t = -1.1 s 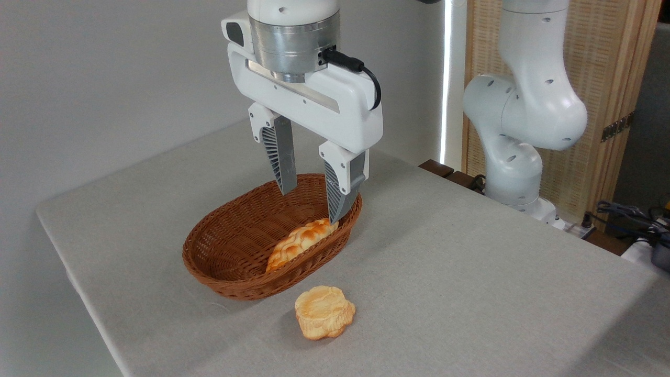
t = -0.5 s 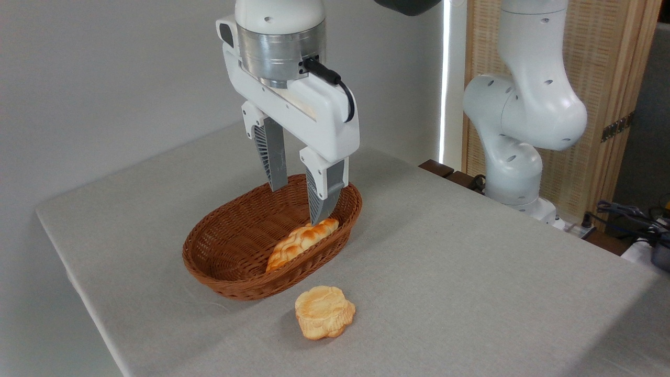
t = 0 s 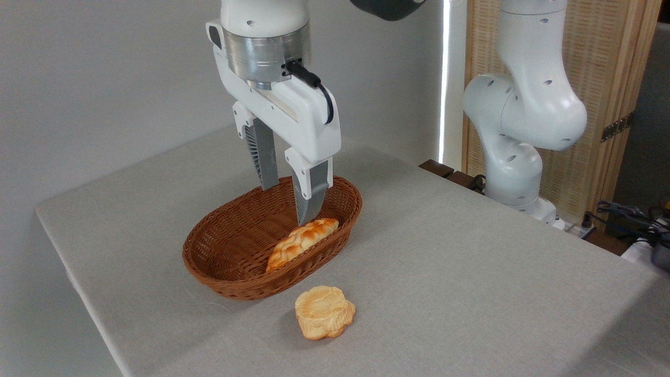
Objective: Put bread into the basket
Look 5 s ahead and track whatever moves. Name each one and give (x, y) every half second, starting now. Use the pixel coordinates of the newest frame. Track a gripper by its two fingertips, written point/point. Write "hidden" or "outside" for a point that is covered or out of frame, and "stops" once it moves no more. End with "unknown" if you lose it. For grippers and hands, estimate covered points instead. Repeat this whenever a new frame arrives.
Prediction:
round golden bread roll: (325, 312) (325, 312) (325, 312) (325, 312) (323, 310) (321, 309) (319, 310) (273, 284) (232, 238) (225, 219) (230, 228)
white gripper with gray fingers: (269, 188)/(306, 224) (268, 237)/(303, 273) (289, 283)/(321, 319) (296, 302)/(327, 336) (301, 311)/(322, 337) (303, 316)/(317, 335) (300, 314)/(313, 331) (254, 282)/(266, 302) (214, 236)/(227, 256) (207, 218)/(223, 236) (209, 219)/(229, 239)

